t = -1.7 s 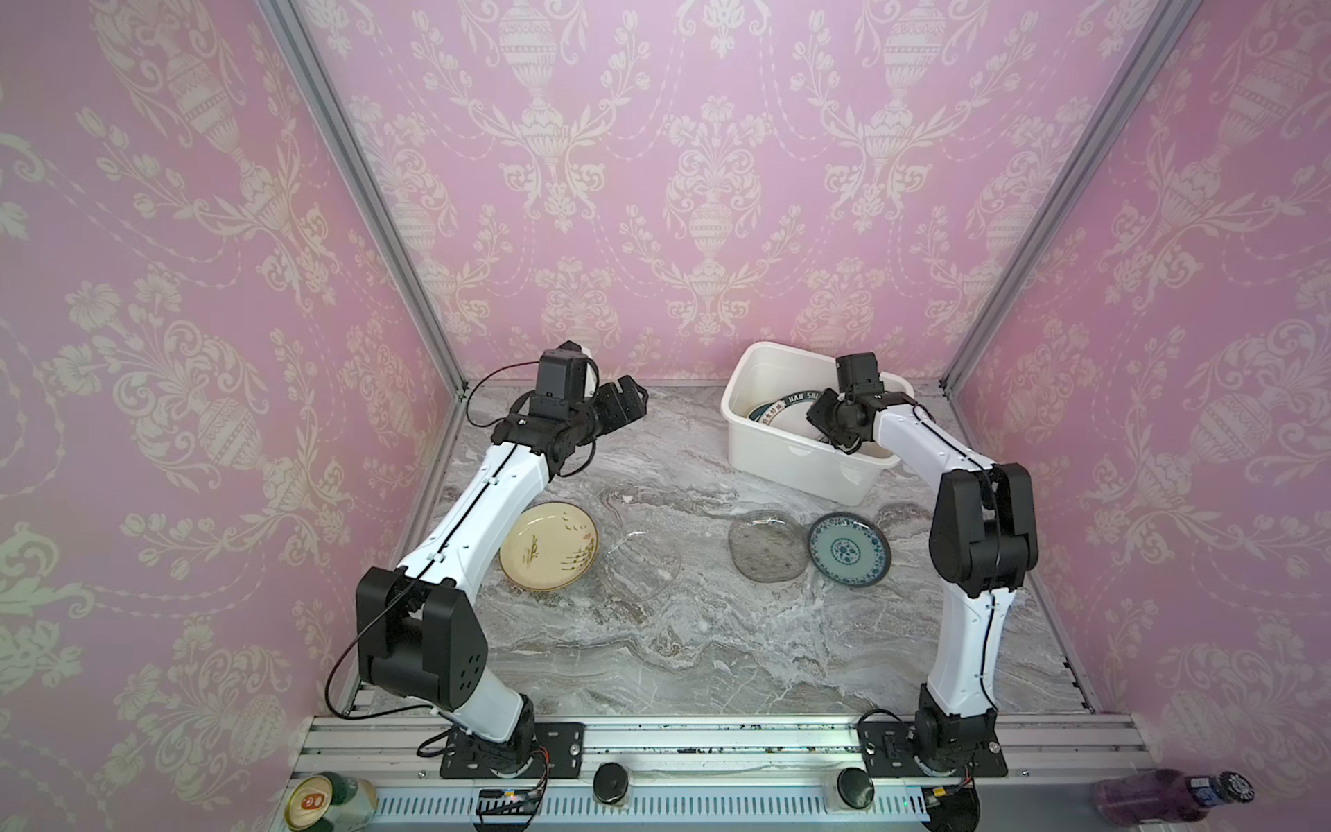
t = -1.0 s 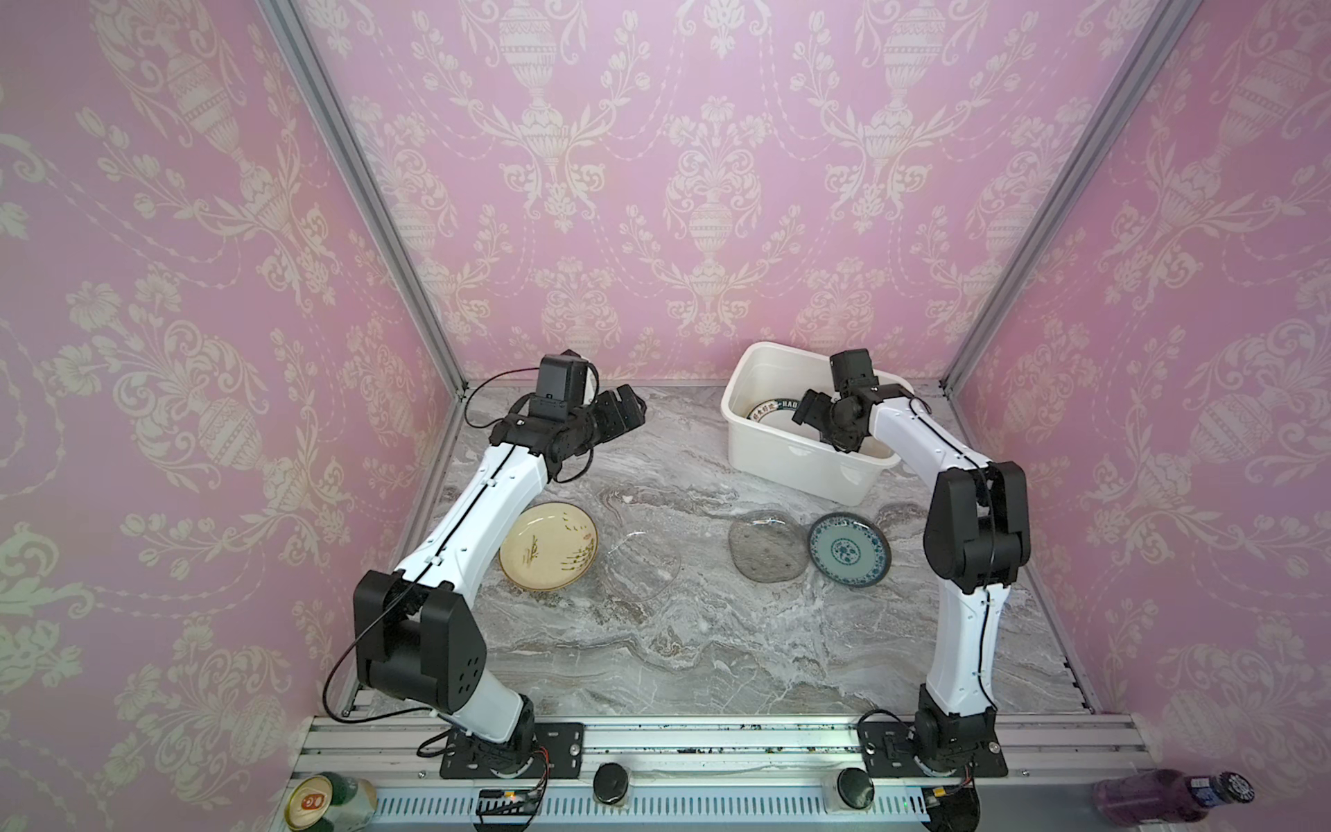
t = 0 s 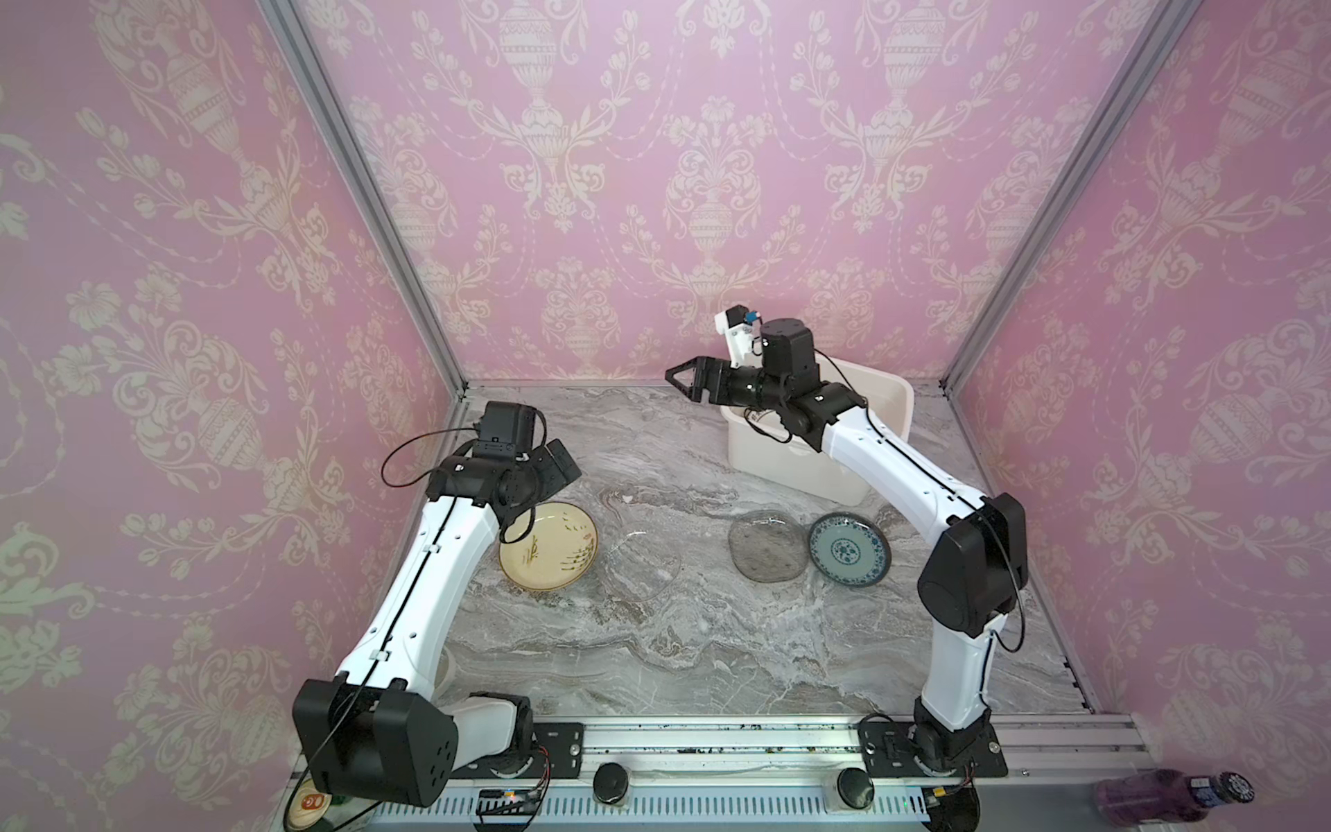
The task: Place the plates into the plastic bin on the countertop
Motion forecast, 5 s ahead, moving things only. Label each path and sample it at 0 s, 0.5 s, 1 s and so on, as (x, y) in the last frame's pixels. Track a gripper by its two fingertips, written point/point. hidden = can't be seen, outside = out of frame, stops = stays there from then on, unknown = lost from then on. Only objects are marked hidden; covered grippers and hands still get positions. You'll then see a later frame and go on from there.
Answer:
cream plate: (549, 545) (549, 545) (549, 545) (549, 545) (549, 545) (553, 540) (557, 532) (555, 527) (554, 525) (558, 529) (579, 508)
robot's left gripper: (520, 502)/(568, 468) (491, 576)/(529, 527) (491, 601)/(527, 554) (500, 610)/(530, 562) (509, 599)/(533, 555) (519, 572)/(538, 540) (529, 560)/(546, 533) (531, 559)/(547, 532) (533, 558)/(548, 531) (534, 553)/(550, 524) (526, 531)/(546, 497)
robot's right gripper: (667, 374)/(697, 379) (587, 502)/(614, 500) (564, 540)/(590, 536) (568, 522)/(595, 519) (573, 498)/(600, 496) (570, 513)/(596, 513) (568, 516)/(591, 517) (566, 505)/(583, 508) (566, 507)/(576, 508) (574, 517)/(578, 517) (600, 497)/(604, 498)

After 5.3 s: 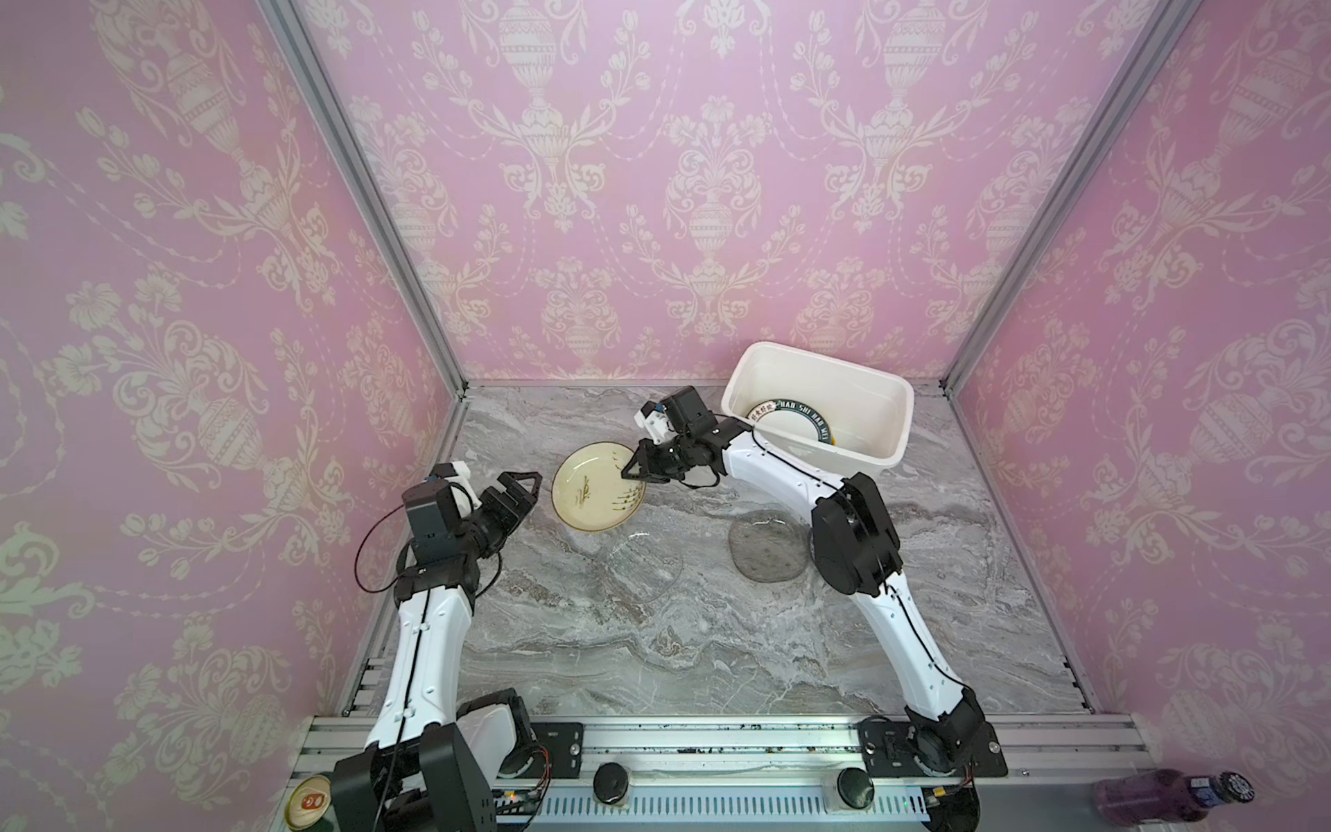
cream plate: (599, 485) (651, 389) (743, 371) (792, 370) (796, 391) (792, 411) (790, 415) stops
robot's left gripper: (515, 510)/(540, 476) (507, 467)/(537, 437) (608, 375)/(649, 367) (686, 408)/(728, 414) (687, 414)/(731, 423) (682, 420)/(727, 428) (680, 414)/(726, 424) (680, 417)/(726, 427) (669, 425)/(716, 436) (633, 426)/(685, 433) (587, 456)/(635, 442)
robot's right gripper: (623, 473)/(627, 473) (680, 379)/(685, 380) (775, 365)/(779, 368) (831, 373)/(836, 377) (824, 397)/(828, 401) (814, 419)/(818, 423) (809, 413)/(816, 420) (807, 412)/(822, 427) (805, 414)/(828, 435) (803, 404)/(835, 426) (811, 407)/(847, 422)

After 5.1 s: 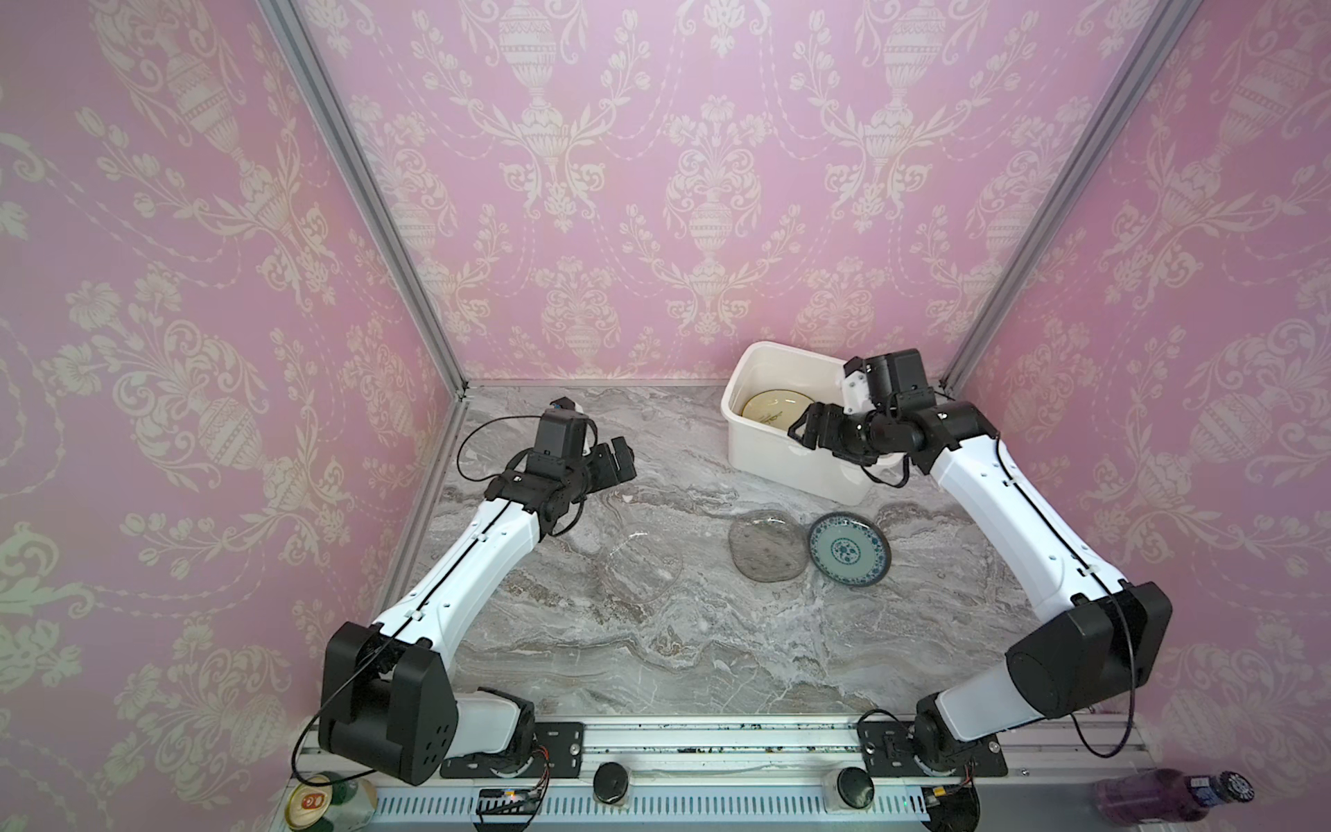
blue patterned plate: (849, 549) (849, 549) (849, 549) (849, 549) (838, 545) (778, 541) (767, 541) (760, 540) (757, 536) (750, 528) (746, 526)
grey glass plate: (767, 545) (767, 545) (767, 545) (767, 545) (759, 545) (701, 549) (689, 549) (681, 549) (678, 549) stops
robot's left gripper: (583, 472)/(632, 455) (629, 487)/(678, 485) (665, 486)/(712, 493) (666, 486)/(713, 493) (666, 485)/(713, 490) (663, 483)/(710, 488) (668, 486)/(715, 493) (693, 498)/(735, 503) (715, 505)/(752, 506) (721, 514)/(752, 512) (712, 499)/(747, 499)
robot's right gripper: (791, 433)/(826, 445) (826, 512)/(859, 533) (885, 544)/(915, 577) (870, 548)/(899, 574) (845, 555)/(876, 568) (788, 557)/(819, 558) (772, 548)/(804, 555) (783, 560)/(807, 579) (767, 537)/(783, 558) (762, 531)/(776, 551) (760, 527)/(773, 547)

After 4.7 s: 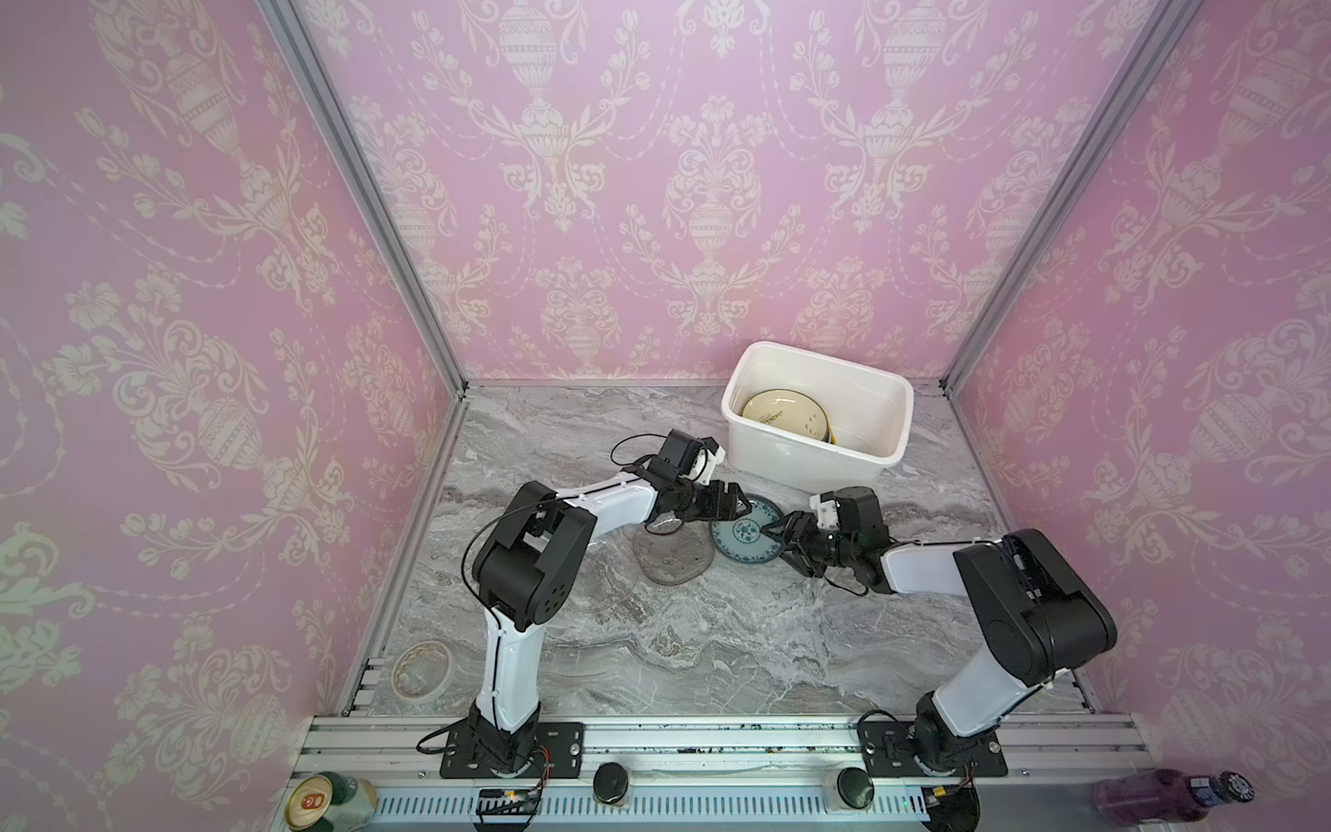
blue patterned plate: (749, 528) (745, 524) (745, 520) (747, 514) (749, 508) (752, 505) (759, 502) (767, 422) (783, 382) (794, 386) (795, 397)
robot's left gripper: (718, 511)/(750, 509) (712, 501)/(746, 501) (712, 507)/(744, 505) (714, 507)/(744, 504) (715, 507)/(746, 504) (714, 506)/(745, 503) (683, 458)/(726, 455) (634, 413)/(682, 409) (639, 416)/(687, 414) (647, 403)/(695, 402) (655, 395)/(701, 393)
robot's right gripper: (762, 530)/(775, 550) (759, 526)/(771, 545) (756, 527)/(765, 542) (757, 523)/(763, 533) (760, 517)/(762, 522) (763, 515)/(764, 518) (777, 514)/(780, 517) (780, 418)/(783, 420) (795, 389)/(797, 392) (807, 389)/(809, 392) (806, 400)/(808, 403)

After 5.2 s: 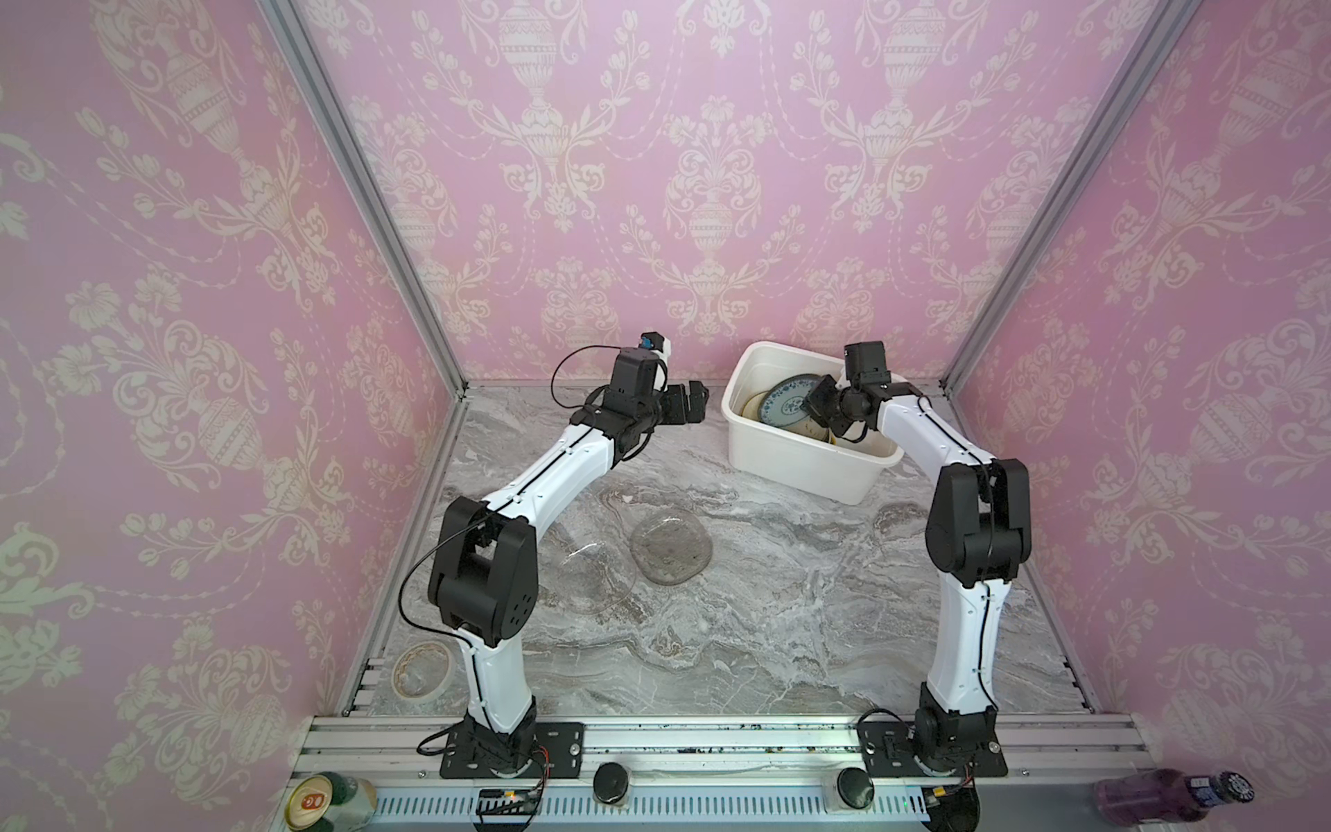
grey glass plate: (670, 547) (670, 547) (670, 547) (670, 547) (670, 547) (670, 547) (674, 543) (679, 538) (684, 535) stops
robot's left gripper: (661, 395)/(706, 393) (664, 395)/(709, 393) (664, 394)/(709, 392) (663, 402)/(708, 400) (636, 435)/(685, 432) (614, 526)/(663, 523) (627, 530)/(671, 530) (635, 535)/(671, 536) (644, 538)/(670, 539) (650, 543)/(665, 543) (650, 548)/(662, 548)
robot's right gripper: (805, 405)/(807, 408) (802, 409)/(812, 419) (801, 401)/(825, 422) (795, 393)/(826, 410) (737, 396)/(762, 404) (705, 517)/(730, 522) (709, 562)/(734, 572) (700, 567)/(723, 579) (693, 559)/(713, 569) (701, 550)/(718, 559) (708, 535)/(716, 542)

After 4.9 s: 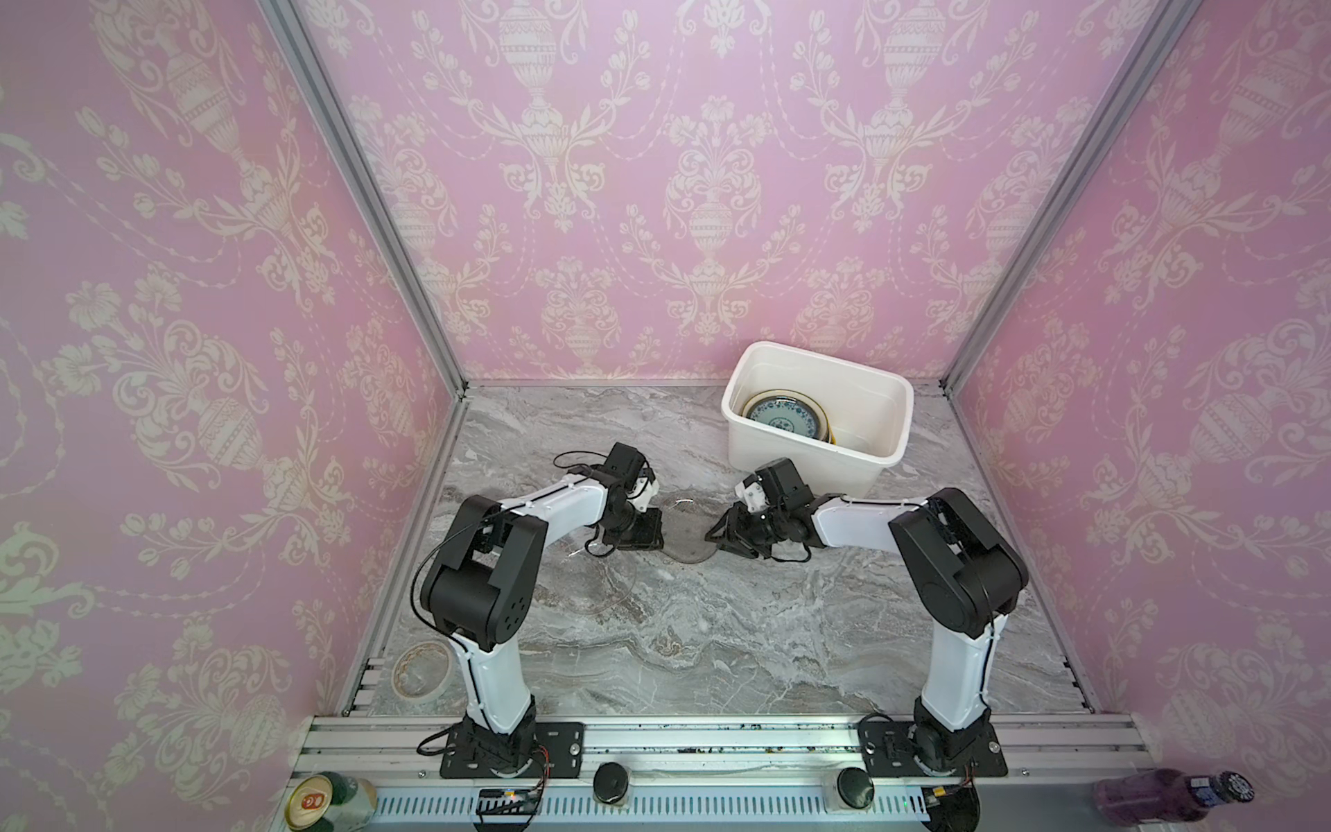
grey glass plate: (691, 530) (691, 530) (698, 526) (703, 468) (721, 421) (748, 404) (775, 387) (785, 389) (784, 404) stops
robot's left gripper: (650, 547)/(662, 547) (650, 549)/(663, 549) (638, 516)/(668, 518) (600, 451)/(652, 456) (588, 413)/(642, 411) (617, 388)/(669, 392) (634, 381)/(683, 385) stops
robot's right gripper: (707, 538)/(717, 545) (715, 536)/(718, 538) (733, 539)/(734, 540) (729, 474)/(730, 474) (794, 384)/(795, 385) (819, 380)/(820, 381) (814, 389)/(815, 389) (810, 399)/(811, 400) (810, 415)/(811, 417) stops

